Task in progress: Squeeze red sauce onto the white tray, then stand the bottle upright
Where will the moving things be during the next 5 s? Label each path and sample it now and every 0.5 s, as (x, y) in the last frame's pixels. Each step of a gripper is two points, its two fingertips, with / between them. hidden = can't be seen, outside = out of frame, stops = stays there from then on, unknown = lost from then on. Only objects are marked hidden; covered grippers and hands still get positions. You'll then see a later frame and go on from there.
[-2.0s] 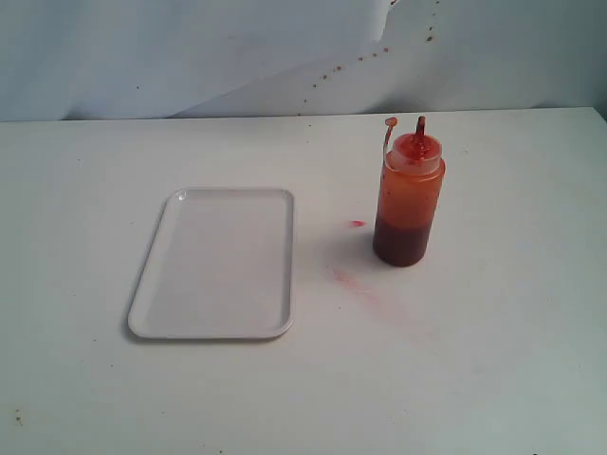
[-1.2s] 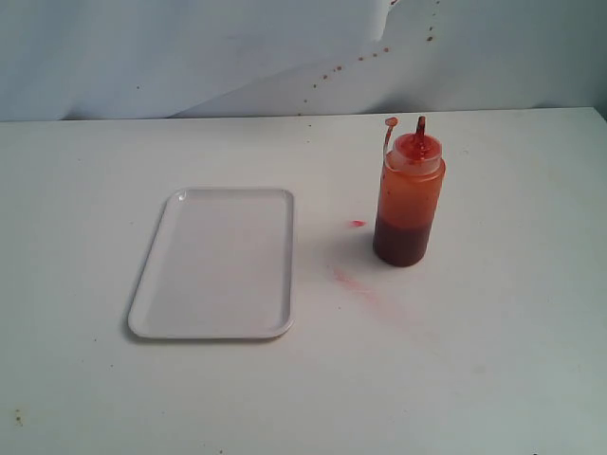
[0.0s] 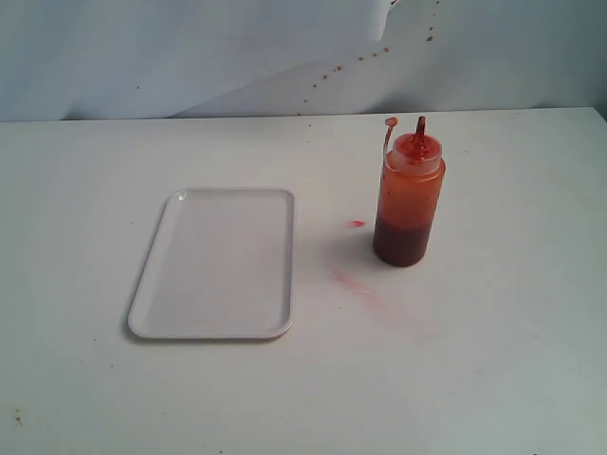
robot's left gripper: outside outside (5, 73)/(5, 73) (189, 201)/(189, 201) (224, 219)/(224, 219) (320, 202)/(320, 202) (353, 223)/(353, 223) (351, 226)/(355, 234) (357, 195)/(385, 246) (370, 216)/(406, 266) (397, 209)/(438, 260)

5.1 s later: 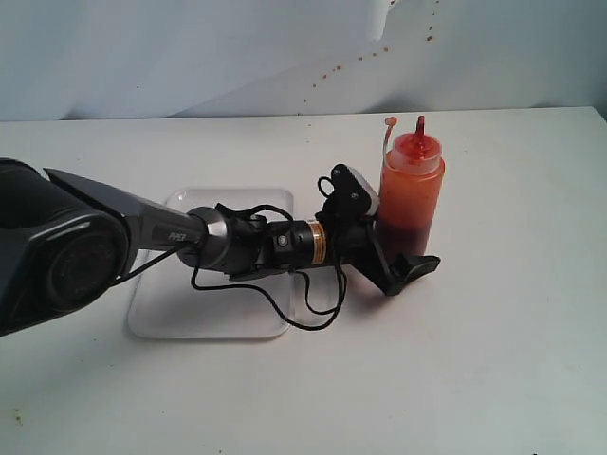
red sauce squeeze bottle: (409, 200) (409, 200) (404, 194) (412, 193) (365, 180) (281, 156) (268, 155) (266, 168) stops
robot's left gripper: (398, 213)/(440, 262) (399, 208)/(441, 257) (397, 210)/(429, 238) (398, 210)/(426, 245) (381, 199)/(408, 240) (304, 184)/(323, 235) (285, 191)/(302, 245) (278, 191)/(296, 245) (261, 192)/(279, 245) stops
robot's right gripper: outside outside outside outside outside outside outside outside outside outside (571, 76)/(571, 76)

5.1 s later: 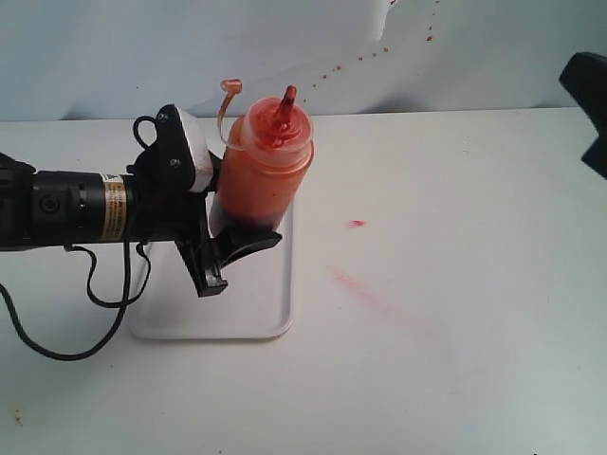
red sauce squeeze bottle: (262, 170) (243, 144) (222, 153) (201, 172) (181, 168) (163, 132) (152, 108) (153, 101) (153, 94) stops
robot's left gripper: (260, 184)/(279, 238) (239, 151)/(264, 202) (196, 149)/(222, 199) (154, 165)/(176, 216) (159, 152)/(164, 208) (133, 69)/(140, 125) (135, 36)/(120, 79) (147, 27)/(130, 62) (145, 20)/(129, 55) stops
robot's right gripper: (575, 64)/(575, 64) (511, 25)/(511, 25) (496, 44)/(496, 44) (481, 47)/(481, 47) (478, 48)/(478, 48) (451, 49)/(451, 49) (387, 83)/(387, 83) (387, 85)/(387, 85) (372, 93)/(372, 93) (264, 79)/(295, 57) (187, 114)/(253, 66)

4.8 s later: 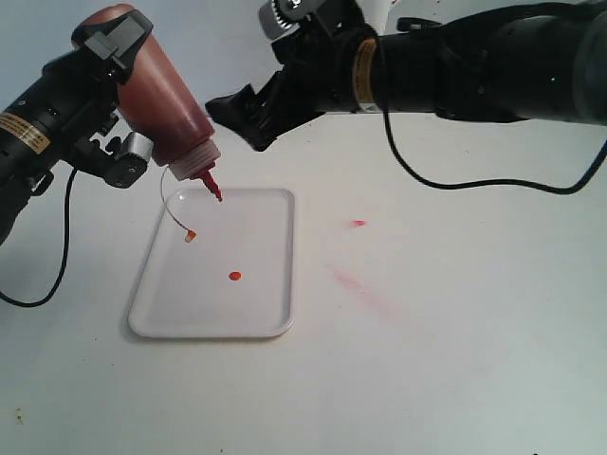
robot's right gripper: (210, 108)/(271, 52) (166, 112)/(232, 75) (133, 139)/(189, 101) (141, 135)/(179, 109) (142, 136)/(180, 110) (142, 136)/(181, 111) (141, 136)/(185, 106) (139, 141)/(192, 92) (133, 140)/(188, 94) (138, 149)/(178, 113) (139, 148)/(176, 114)

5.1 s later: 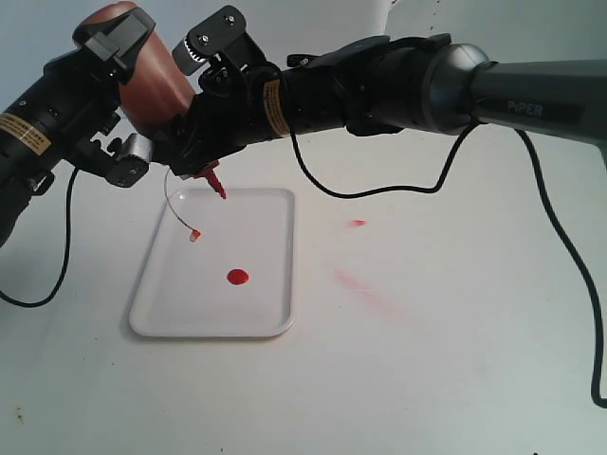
red sauce squeeze bottle: (156, 90) (157, 91) (161, 93) (163, 93) (162, 93) (162, 93) (162, 91) (161, 91) (158, 87) (155, 93) (143, 122)
robot's left gripper: (148, 16)/(132, 49) (147, 14)/(131, 48) (155, 18)/(138, 50) (157, 18)/(141, 49) (156, 18)/(140, 49) (155, 17)/(139, 48) (153, 16)/(138, 48) (152, 17)/(136, 49) (139, 10)/(129, 48) (137, 20)/(133, 62) (109, 53)/(130, 104)
robot's right gripper: (139, 148)/(176, 114) (135, 143)/(174, 113) (125, 140)/(183, 95) (140, 135)/(180, 104) (141, 134)/(180, 104) (140, 135)/(195, 94) (128, 105)/(188, 65) (229, 57)/(241, 50) (347, 62)/(347, 62) (437, 122)/(437, 122) (448, 151)/(448, 151)

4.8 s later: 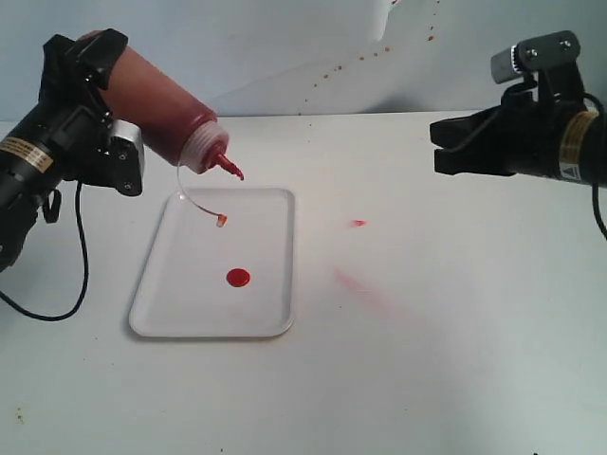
red sauce squeeze bottle: (151, 102) (132, 151) (128, 151) (127, 130) (127, 109) (146, 96) (169, 95) (202, 111) (249, 133) (267, 145) (293, 160)
robot's left gripper: (121, 36)/(129, 84) (94, 107)/(127, 156) (94, 132)/(134, 178) (99, 135)/(149, 172) (135, 126)/(183, 153) (167, 120)/(207, 134) (207, 125)/(238, 143) (218, 144)/(247, 164) (291, 170)/(312, 207) (298, 180)/(315, 220) (325, 198)/(339, 244)
robot's right gripper: (436, 130)/(436, 130) (469, 127)/(469, 127) (478, 67)/(478, 67) (513, 38)/(513, 38) (480, 68)/(480, 68) (459, 55)/(459, 55) (438, 58)/(472, 49) (314, 104)/(381, 65) (276, 165)/(327, 103) (271, 178)/(318, 108) (260, 183)/(305, 111)

